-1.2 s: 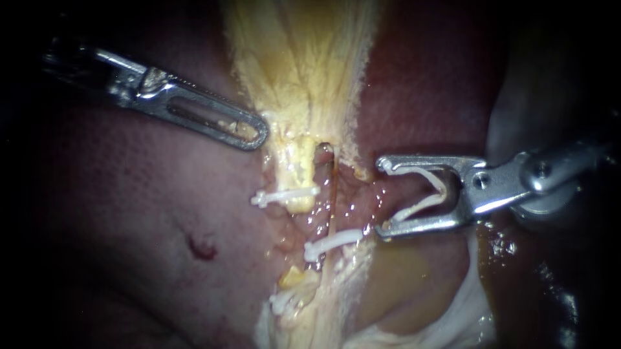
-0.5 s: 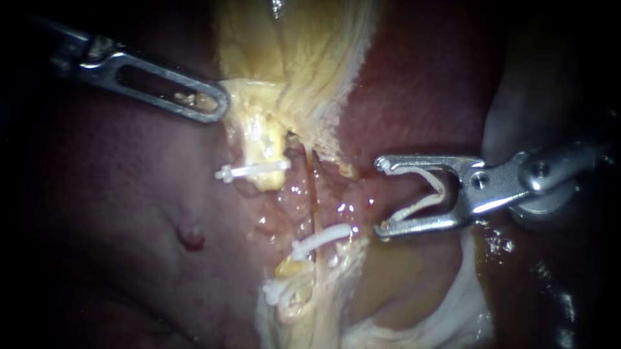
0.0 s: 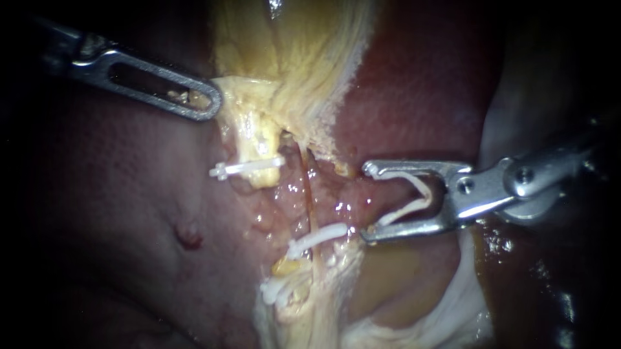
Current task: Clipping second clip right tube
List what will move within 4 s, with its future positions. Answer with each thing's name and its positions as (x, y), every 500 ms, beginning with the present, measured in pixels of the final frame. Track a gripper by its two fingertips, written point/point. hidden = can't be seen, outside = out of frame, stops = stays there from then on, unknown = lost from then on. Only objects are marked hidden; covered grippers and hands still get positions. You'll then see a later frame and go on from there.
white surgical clip: (402, 199) (374, 212) (351, 218) (331, 226) (324, 232) (321, 244) (318, 257) (319, 257) (324, 251)
right gripper: (364, 168)/(362, 237) (341, 188)/(339, 248) (325, 196)/(317, 252) (306, 205)/(299, 258) (292, 212)/(291, 266) (286, 223)/(290, 278) (281, 236)/(290, 293) (280, 240)/(289, 291) (285, 246)/(289, 272)

